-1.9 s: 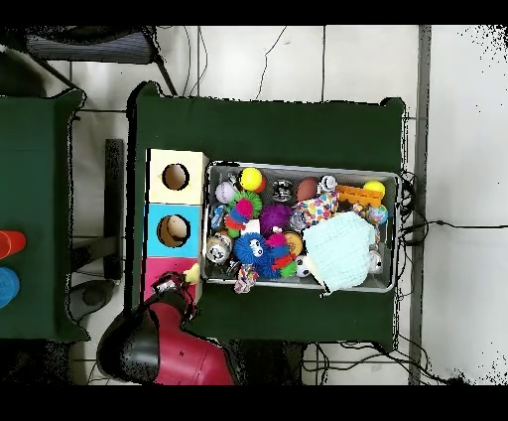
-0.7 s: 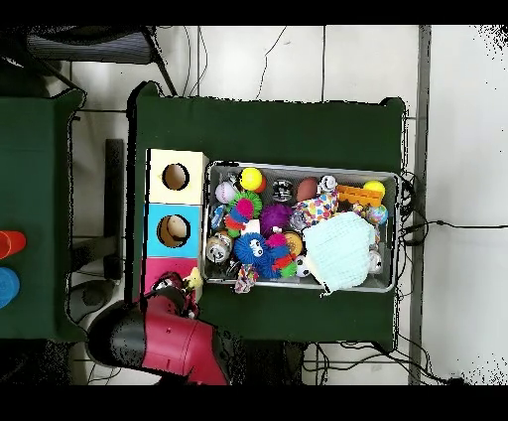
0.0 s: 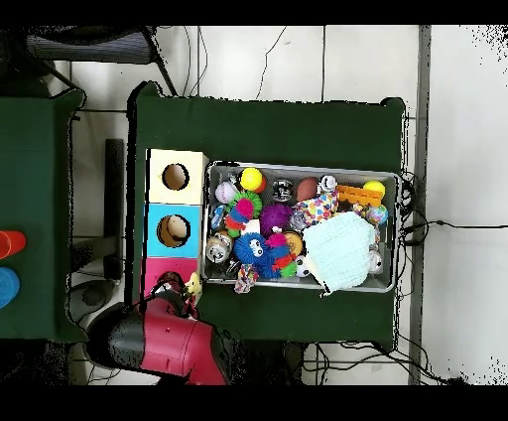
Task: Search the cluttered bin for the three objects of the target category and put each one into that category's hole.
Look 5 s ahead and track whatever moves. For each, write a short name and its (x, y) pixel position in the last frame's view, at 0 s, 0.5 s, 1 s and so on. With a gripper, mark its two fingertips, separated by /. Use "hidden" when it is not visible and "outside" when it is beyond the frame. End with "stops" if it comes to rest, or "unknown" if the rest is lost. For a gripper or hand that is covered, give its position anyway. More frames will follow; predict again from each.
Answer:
yellow toy duck: (194, 284) (184, 276) (181, 276) (177, 279) (175, 280) hidden hidden hidden hidden hidden hidden
gripper: (192, 290)/(192, 290) (182, 280)/(182, 280) (178, 277)/(178, 277) (172, 274)/(181, 284) (171, 276)/(180, 286) (161, 281)/(172, 294) (159, 276)/(169, 289) (198, 252)/(207, 266) (242, 227)/(249, 240) (240, 233)/(247, 246) (236, 229)/(244, 241)

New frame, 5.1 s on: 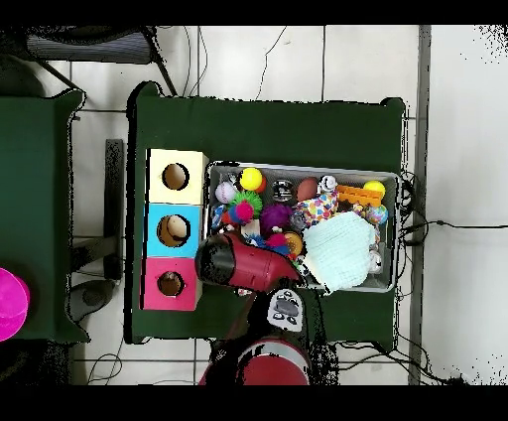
multicolored spiky caterpillar toy: (236, 217) (233, 219) (235, 219) (240, 220) (241, 225) stops
purple spiky ball: (276, 217) (278, 214) (279, 212) (283, 208) stops
gripper: (239, 229)/(247, 240) (248, 237)/(248, 237) (253, 234)/(253, 234) (272, 228)/(272, 228) (296, 219)/(296, 219) (304, 208)/(304, 208) (311, 215)/(311, 215) (298, 224)/(298, 224) (267, 232)/(267, 232) (243, 250)/(243, 250) (232, 262)/(232, 262)

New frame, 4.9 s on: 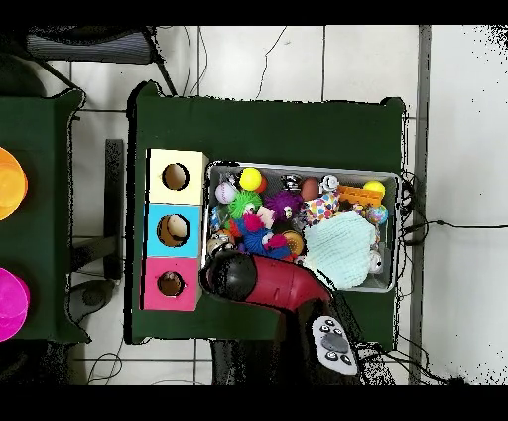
crushed gold can: (220, 249) (219, 249) (220, 246) (221, 246) (221, 251) (225, 259) (227, 261) stops
gripper: (235, 259)/(235, 259) (229, 265)/(229, 265) (223, 271)/(223, 271) (224, 266)/(224, 266) (236, 265)/(236, 265) (254, 249)/(254, 249) (267, 223)/(267, 223) (272, 209)/(272, 209) (285, 200)/(285, 200) (314, 210)/(324, 223) (337, 223)/(347, 236)

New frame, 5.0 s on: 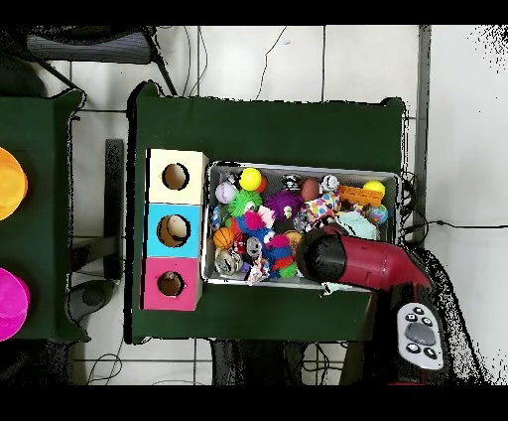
light blue cloth: (341, 251) (341, 251) (341, 249) (341, 247) (339, 247) (331, 246) (310, 243) (283, 240) (258, 236) (237, 231) (235, 224)
gripper: (334, 221)/(344, 233) (339, 229)/(349, 241) (334, 229)/(344, 240) (337, 227)/(341, 231) (337, 229)/(338, 230) (329, 228)/(330, 229) (312, 229)/(313, 230) (293, 232)/(294, 233) (264, 235)/(265, 237) (242, 231)/(243, 232) (227, 214)/(234, 223)

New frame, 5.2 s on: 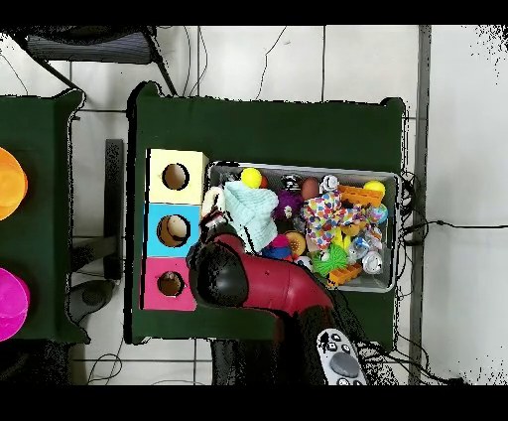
gripper: (222, 210)/(232, 223) (214, 213)/(224, 225) (225, 219)/(236, 231) (245, 237)/(254, 249) (258, 240)/(267, 251) (259, 244)/(268, 256) (269, 247)/(278, 261) (282, 238)/(290, 252) (270, 235)/(279, 247) (259, 240)/(268, 251) (257, 237)/(267, 247)

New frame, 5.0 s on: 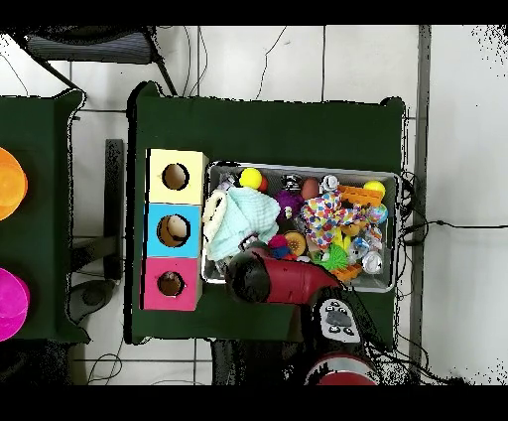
multicolored spiky caterpillar toy: (283, 257) (283, 257) (283, 257) (283, 257) (283, 257) (282, 257) (282, 254) (287, 240) (300, 223) (315, 210) (320, 207)
gripper: (257, 237)/(267, 247) (266, 239)/(276, 250) (287, 238)/(296, 251) (288, 249)/(297, 261) (280, 254)/(289, 266) (281, 255)/(286, 260) (284, 251)/(284, 251) (293, 239)/(293, 239) (311, 219)/(311, 219) (330, 200)/(330, 200) (337, 206)/(337, 206)

